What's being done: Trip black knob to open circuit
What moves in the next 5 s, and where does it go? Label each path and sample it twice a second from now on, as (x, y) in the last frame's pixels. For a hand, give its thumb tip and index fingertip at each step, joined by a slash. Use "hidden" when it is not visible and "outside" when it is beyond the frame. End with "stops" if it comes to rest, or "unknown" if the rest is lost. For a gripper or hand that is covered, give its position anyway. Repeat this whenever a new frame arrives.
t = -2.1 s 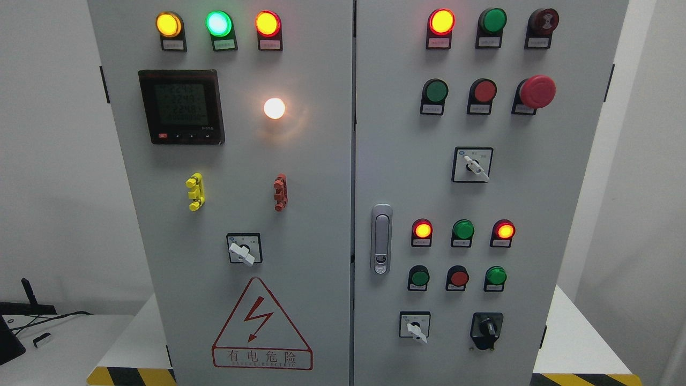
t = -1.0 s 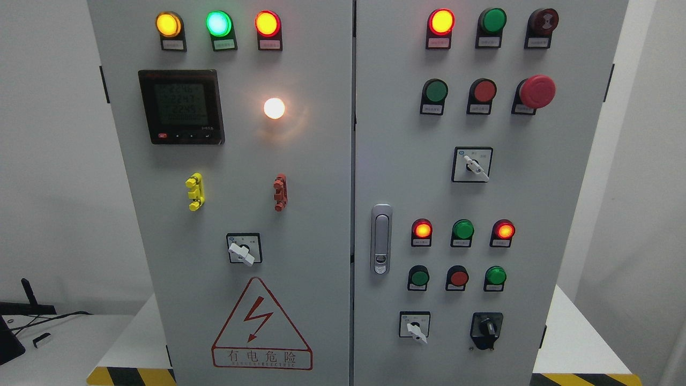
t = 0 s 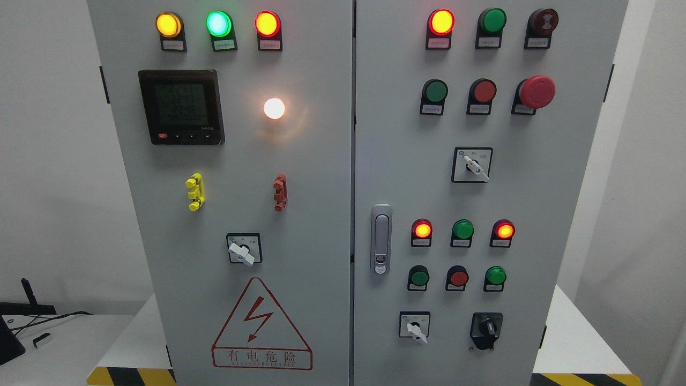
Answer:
right robot hand: outside outside outside outside outside outside outside outside (546, 367)/(555, 368) (539, 364)/(549, 366) (528, 360)/(539, 364)

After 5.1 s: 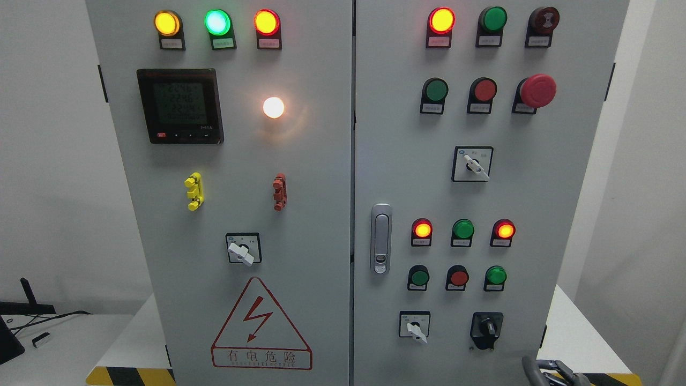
right robot hand: (525, 359)/(537, 363) (513, 359)/(523, 360) (505, 358)/(515, 355) (500, 354)/(510, 350) (496, 348)/(504, 344) (491, 343)/(498, 339) (489, 344)/(495, 340) (488, 344)/(494, 341) (486, 344)/(493, 340) stops

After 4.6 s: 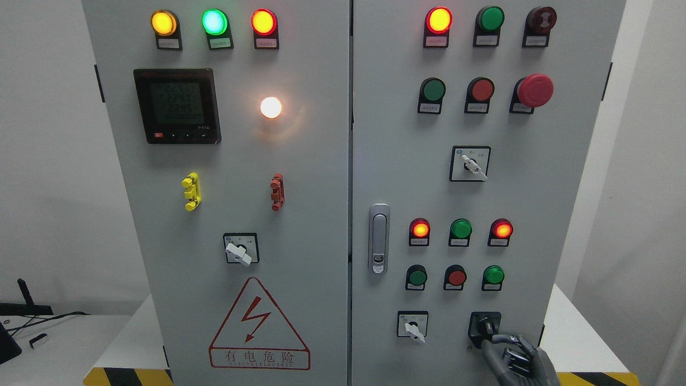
right robot hand: (485, 343)/(492, 339) (480, 343)/(488, 338) (475, 344)/(484, 338) (464, 345)/(476, 341) (463, 345)/(475, 341) (469, 345)/(479, 342) (477, 346)/(483, 342) (482, 349)/(488, 344) (489, 356)/(495, 351) (494, 361)/(501, 356) outside

